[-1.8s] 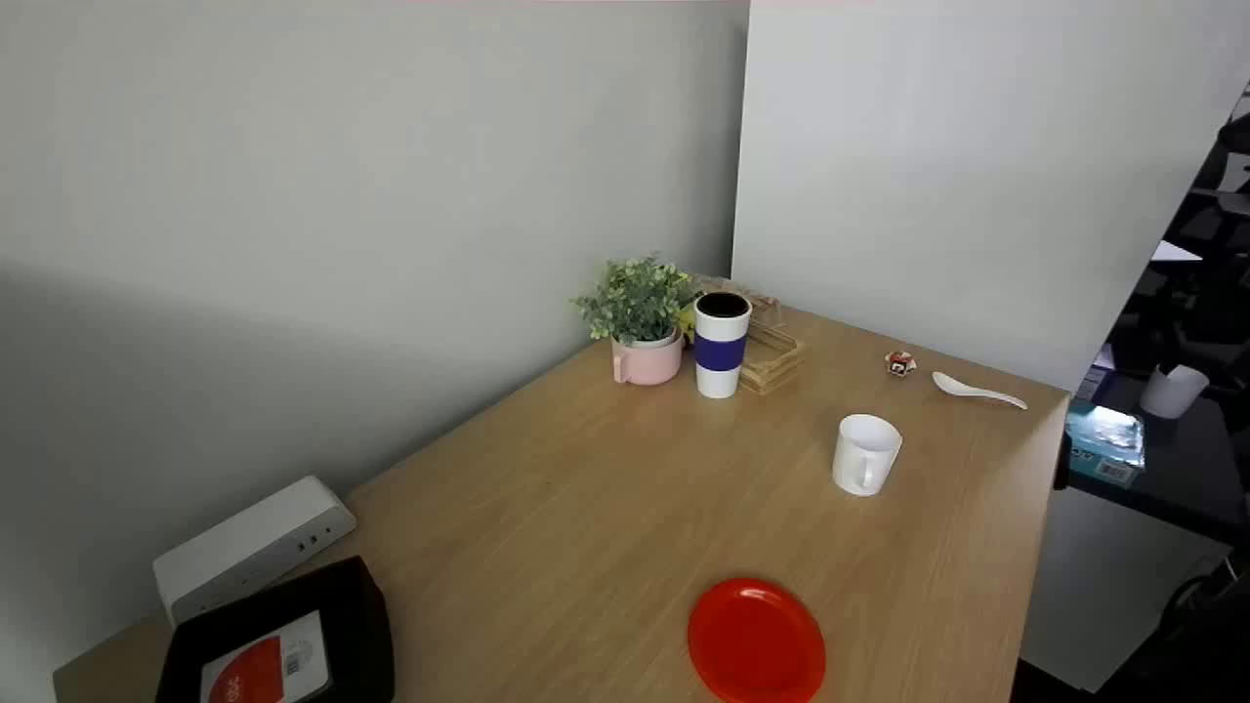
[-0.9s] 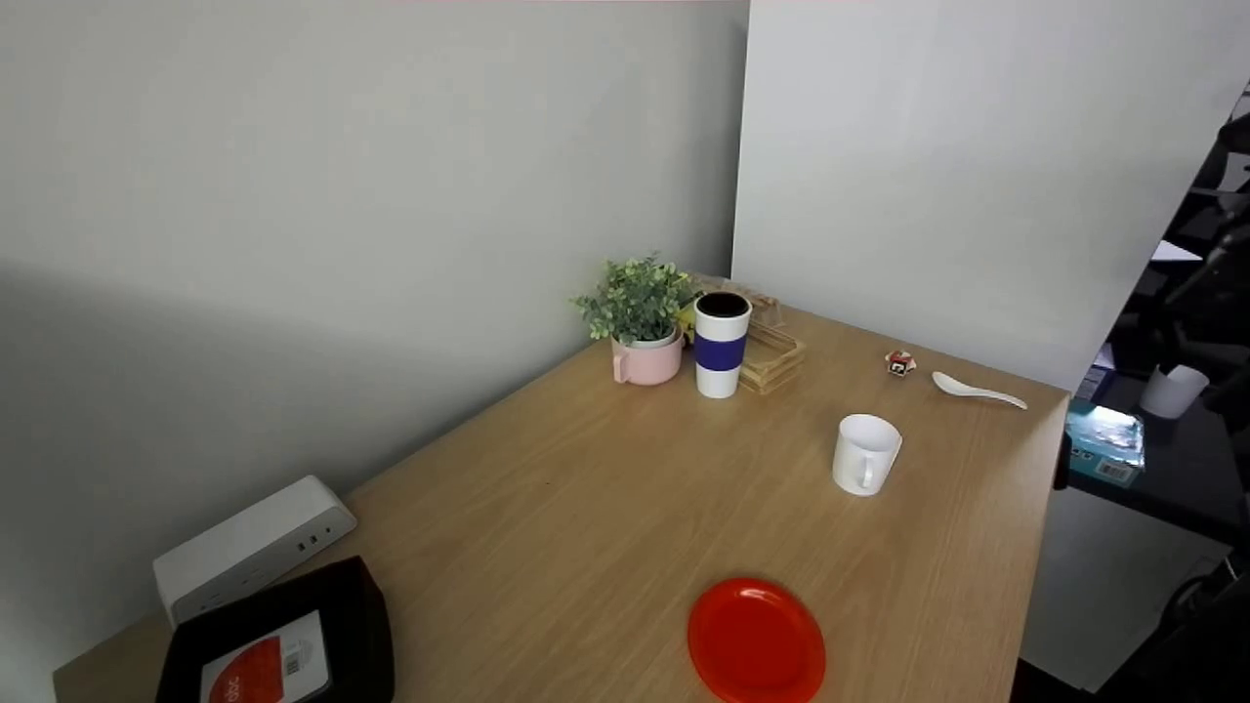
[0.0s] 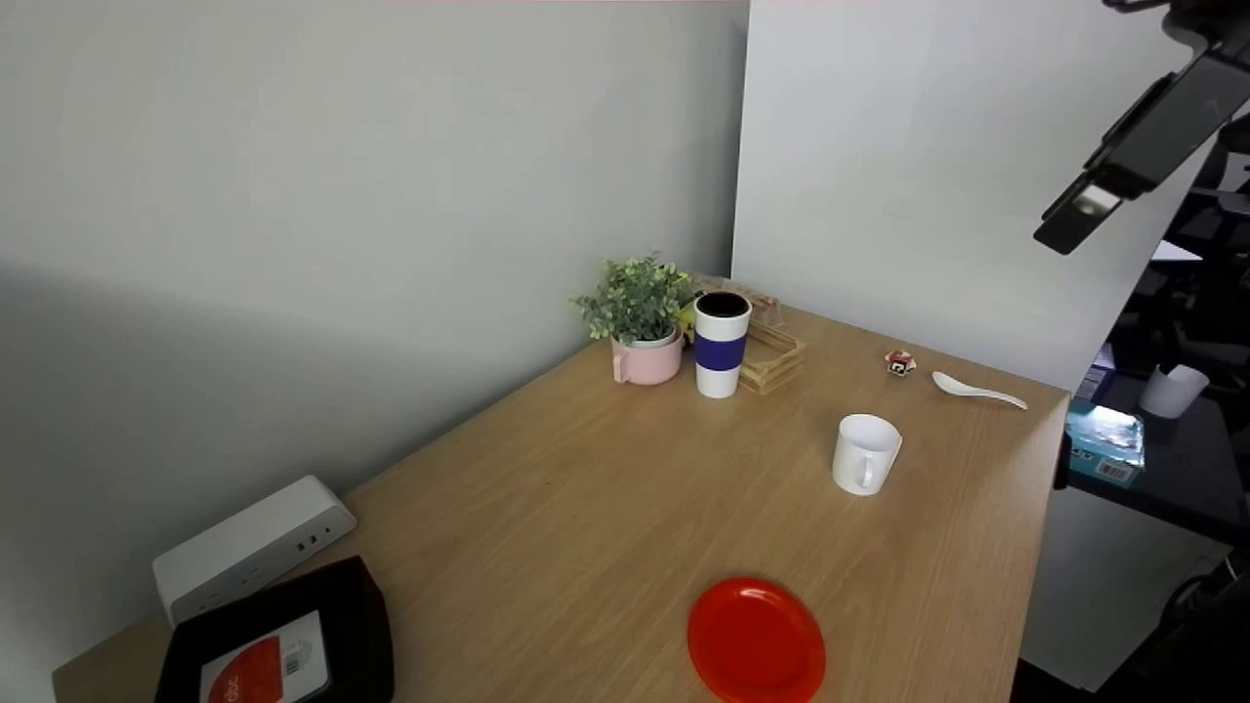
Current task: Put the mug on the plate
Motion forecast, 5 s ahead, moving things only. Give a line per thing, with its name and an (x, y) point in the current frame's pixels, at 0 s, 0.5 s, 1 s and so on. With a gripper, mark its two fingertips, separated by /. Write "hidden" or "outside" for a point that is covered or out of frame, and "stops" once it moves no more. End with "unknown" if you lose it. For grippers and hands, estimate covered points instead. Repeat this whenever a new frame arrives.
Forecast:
gripper: (1052, 221)/(1049, 241) (1054, 236)/(1048, 255) (997, 262)/(972, 266) (946, 260)/(911, 261) (936, 268)/(901, 270) (864, 320)/(820, 328) (804, 367)/(751, 376) (811, 368)/(748, 370) (833, 378)/(764, 375) (849, 397)/(775, 393) (850, 401)/(776, 398)

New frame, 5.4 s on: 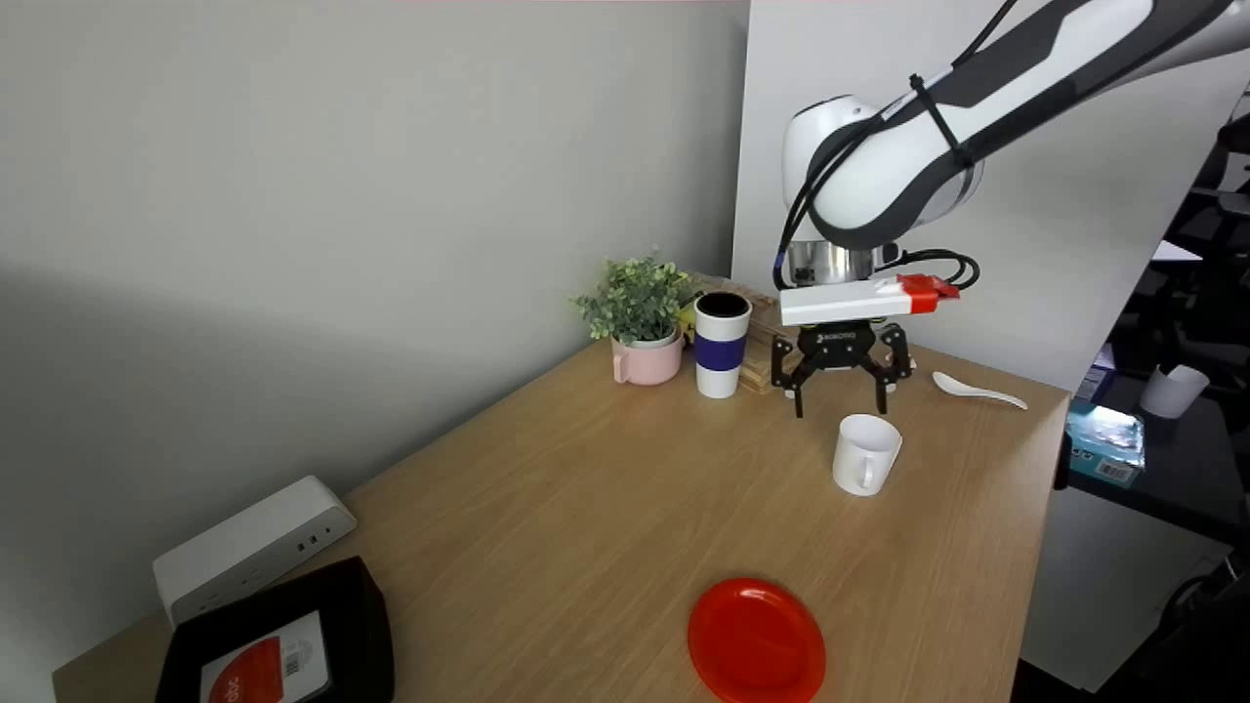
white mug: (865, 455) (865, 455) (865, 455) (865, 455) (865, 455) (865, 455) (865, 455) (851, 451) (840, 447) (834, 441) (828, 434)
gripper: (879, 412)/(804, 416) (905, 408)/(831, 421) (862, 396)/(793, 403) (847, 398)/(782, 405) (855, 406)/(787, 412) (868, 421)/(800, 429) (860, 436)/(793, 444) (837, 448)/(797, 454) (816, 453)/(813, 453) (814, 444)/(813, 444) (805, 436)/(804, 437)

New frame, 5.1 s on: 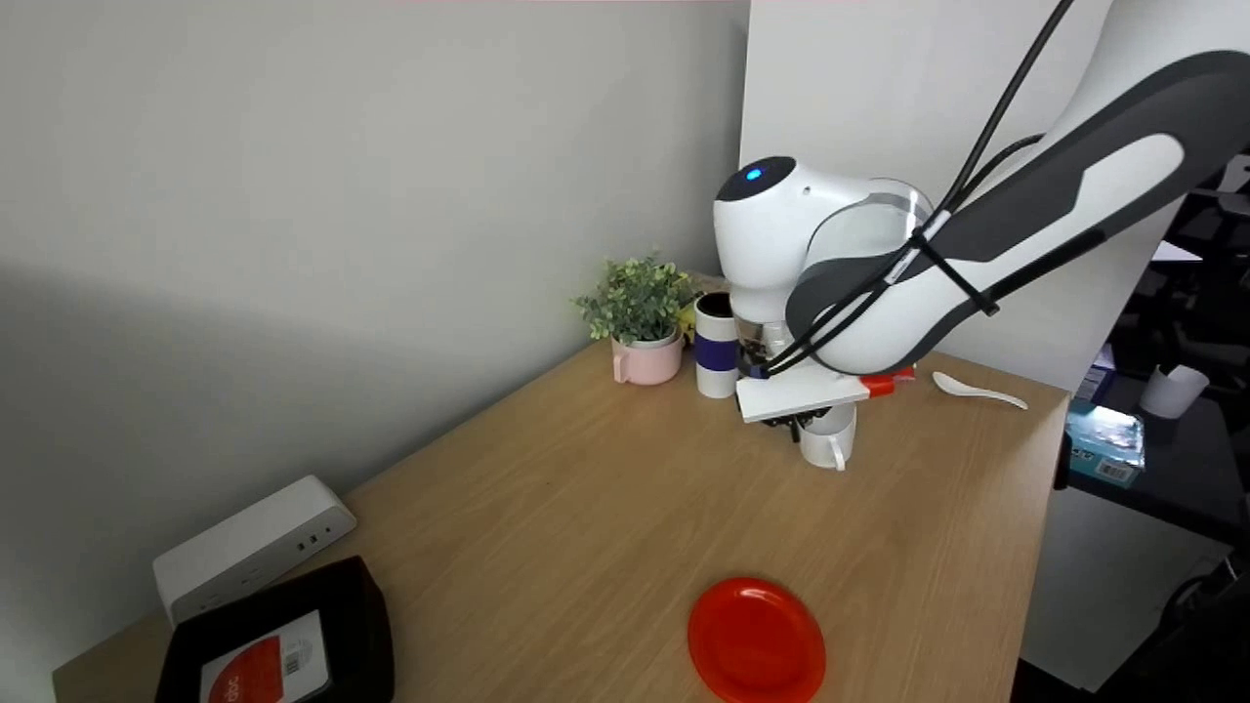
white mug: (826, 432) (805, 438) (791, 442) (774, 448) (747, 472) (763, 531) (796, 554) (789, 564) (775, 588) (766, 626) (750, 633)
gripper: (799, 437)/(798, 437) (771, 453)/(770, 453) (771, 457)/(769, 458) (754, 464)/(753, 465) (727, 484)/(726, 485) (756, 553)/(756, 555) (803, 580)/(803, 582) (803, 587)/(804, 589) (797, 611)/(798, 613) (788, 637)/(793, 641) (752, 617)/(793, 659)

